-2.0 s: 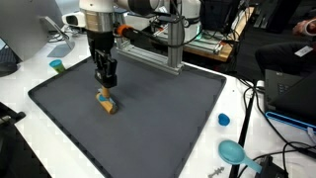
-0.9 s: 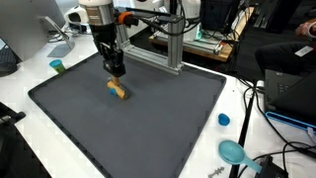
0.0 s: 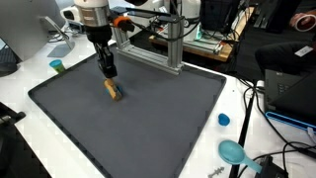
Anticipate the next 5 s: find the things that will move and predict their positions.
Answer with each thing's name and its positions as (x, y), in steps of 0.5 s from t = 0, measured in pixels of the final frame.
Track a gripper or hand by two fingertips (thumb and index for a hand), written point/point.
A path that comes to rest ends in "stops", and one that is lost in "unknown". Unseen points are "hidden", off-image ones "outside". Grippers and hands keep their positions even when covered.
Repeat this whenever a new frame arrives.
wooden roller with handle: (112, 83) (100, 76) (98, 71) (104, 60) (114, 53) (121, 58) (113, 64) (104, 69) (109, 73) (110, 77) (111, 80)
white VR controller: (305, 23) hidden hidden hidden hidden (307, 16) hidden hidden hidden hidden (314, 34)
human hand: (301, 18)/(294, 26) (312, 15)/(307, 21) outside outside (306, 9)/(299, 18) (303, 14)/(296, 24) (307, 14)/(300, 23) (314, 17)/(309, 24) (311, 21)/(304, 28) (309, 26)/(302, 33) (307, 31)/(301, 38)
gripper: (104, 66)/(109, 72) (94, 58)/(97, 64) (90, 52)/(95, 56) (93, 40)/(103, 42) (102, 33)/(115, 31) (109, 45)/(121, 41) (99, 48)/(112, 45) (92, 53)/(105, 50) (97, 60)/(109, 56) (98, 65)/(109, 62) (101, 69)/(112, 65)

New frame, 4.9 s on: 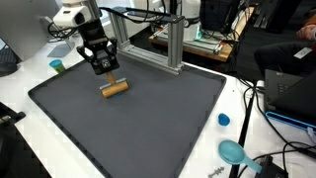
white VR controller: (314, 34) (311, 36) (312, 42) (307, 43) (301, 45) (300, 41) (308, 27) (314, 25) (314, 35) hidden hidden
human hand: (308, 31)/(301, 38) (303, 32)/(297, 39) (306, 38)/(300, 45) (301, 39)/(295, 47) (297, 41)/(290, 50) (296, 39)/(290, 47) (302, 25)/(296, 34) (306, 23)/(299, 31) (310, 31)/(304, 39) (314, 35)/(308, 43) outside
gripper: (101, 69)/(112, 65) (100, 69)/(110, 65) (100, 69)/(110, 66) (101, 68)/(111, 66) (101, 68)/(111, 65) (99, 67)/(109, 64) (97, 66)/(107, 62) (97, 67)/(107, 63) (94, 70)/(105, 67) (97, 70)/(107, 67) (98, 70)/(109, 67)

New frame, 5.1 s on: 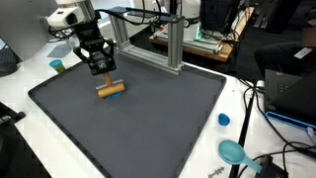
wooden roller with handle: (108, 81) (110, 82) (109, 81) (81, 50) (67, 10) (79, 13) (91, 16) (115, 20) (123, 23) (131, 24) (139, 24)
gripper: (98, 70)/(109, 67) (100, 71)/(111, 68) (102, 73)/(113, 70) (66, 27)/(81, 27) outside outside outside outside (113, 1)/(122, 2) (119, 1)/(126, 2) (128, 1)/(136, 2)

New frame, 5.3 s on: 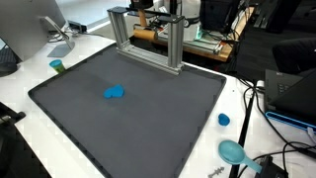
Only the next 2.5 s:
wooden roller with handle: (144, 25) (147, 25) (149, 25) (153, 24) (156, 26) (157, 31)
gripper: (135, 3)/(143, 4) (138, 4)/(147, 5) (141, 5)/(150, 6) (146, 3)/(155, 4) (150, 4)/(158, 5) outside

